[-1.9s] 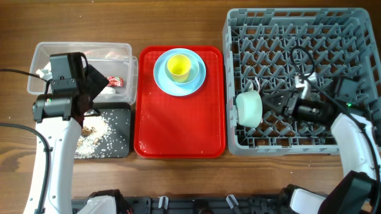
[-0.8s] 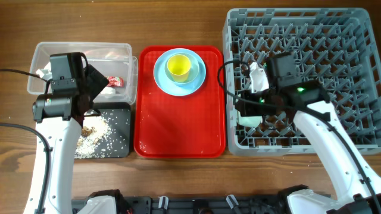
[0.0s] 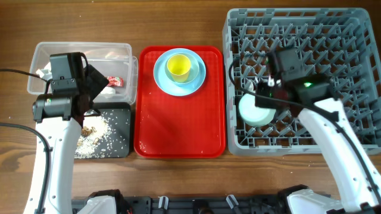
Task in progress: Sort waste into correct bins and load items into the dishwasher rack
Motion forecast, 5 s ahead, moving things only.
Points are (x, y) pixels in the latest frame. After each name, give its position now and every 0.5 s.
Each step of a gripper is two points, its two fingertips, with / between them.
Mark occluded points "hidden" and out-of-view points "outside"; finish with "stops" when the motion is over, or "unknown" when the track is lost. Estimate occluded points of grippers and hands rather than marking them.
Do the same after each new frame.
yellow cup: (179, 67) (179, 67) (179, 67) (179, 67) hidden hidden hidden (229, 45) (244, 58) (244, 69) (245, 66)
robot's right gripper: (262, 95)/(268, 95) (218, 47)/(236, 42) (161, 64)/(172, 57) (163, 66)/(168, 63) (169, 72)/(174, 69) (179, 68)/(180, 68) (194, 36)/(194, 36) (240, 36)/(241, 36) (257, 59)/(257, 59) (253, 68)/(253, 68) (256, 64)/(256, 64)

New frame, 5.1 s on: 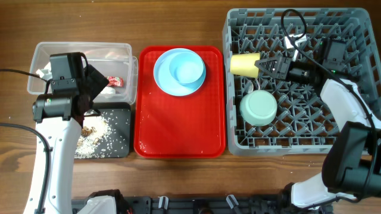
yellow cup: (245, 65) (248, 61) (256, 64) (261, 66) (261, 66) (261, 66) (261, 66) (261, 66) (262, 67) stops
robot's right gripper: (256, 63)/(256, 63) (259, 63)/(259, 63) (265, 72)/(266, 72) (285, 81)/(288, 83) (260, 60)/(271, 60) (249, 34)/(251, 34) (254, 57)/(255, 56) (257, 54)/(257, 54) (257, 52)/(257, 52) (274, 69)/(274, 69) (264, 56)/(268, 56)

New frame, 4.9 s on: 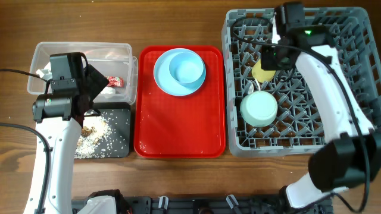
robot's right gripper: (270, 62)/(273, 61) (210, 47)/(223, 44) (157, 77)/(170, 67) (169, 85)/(176, 79) (172, 81)/(178, 76) (174, 83)/(179, 79) (177, 82)/(178, 82) (177, 84)/(179, 82) (176, 83)/(179, 81) (176, 80)/(179, 77) (178, 84)/(182, 80)

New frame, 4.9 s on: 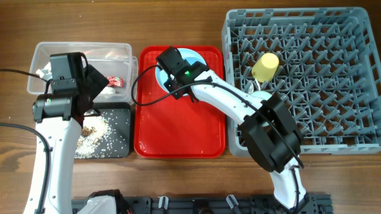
small light blue bowl: (189, 73) (189, 73) (188, 71) (188, 71) (188, 71) (190, 58) (203, 30) (243, 6) (256, 19) (259, 28) (262, 32)
robot's right gripper: (177, 83)/(182, 80) (179, 85)/(183, 82) (180, 83)/(184, 80) (181, 84)/(185, 81) (182, 84)/(185, 81) (184, 84)/(184, 84) (175, 32)/(175, 32) outside (254, 23)/(254, 24) (272, 21)/(268, 26) (301, 19)/(295, 27)

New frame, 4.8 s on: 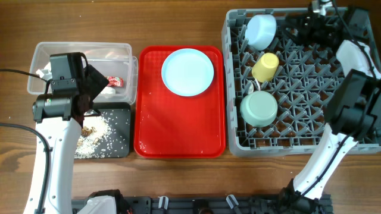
light blue plate: (188, 72) (188, 72) (188, 72) (188, 72) (188, 72) (190, 75) (203, 69) (220, 55) (238, 42) (244, 43) (239, 47)
robot's right gripper: (287, 19)/(283, 26) (315, 24)/(312, 34) (309, 9)/(323, 14) (186, 52)/(202, 45) (163, 90)/(176, 82) (167, 95)/(174, 90) (166, 88)/(167, 88) (214, 9)/(214, 9) (247, 18)/(247, 19) (246, 35)/(246, 35) (253, 36)/(254, 37)

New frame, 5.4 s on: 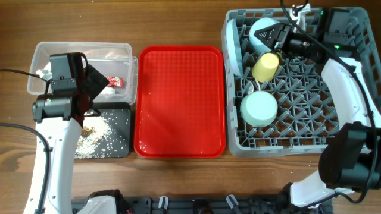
light blue plate: (234, 48) (234, 48) hidden hidden (244, 46) (238, 48) hidden hidden hidden (252, 55) (252, 55)
robot's right gripper: (256, 34)/(263, 39) (255, 32)/(259, 33) (203, 45)/(203, 45) (224, 47)/(224, 47) (249, 43)/(249, 43) (265, 40)/(269, 41) (224, 24)/(228, 24) (210, 47)/(216, 46) (244, 49)/(249, 48) (256, 50)/(264, 51) (246, 32)/(282, 31)

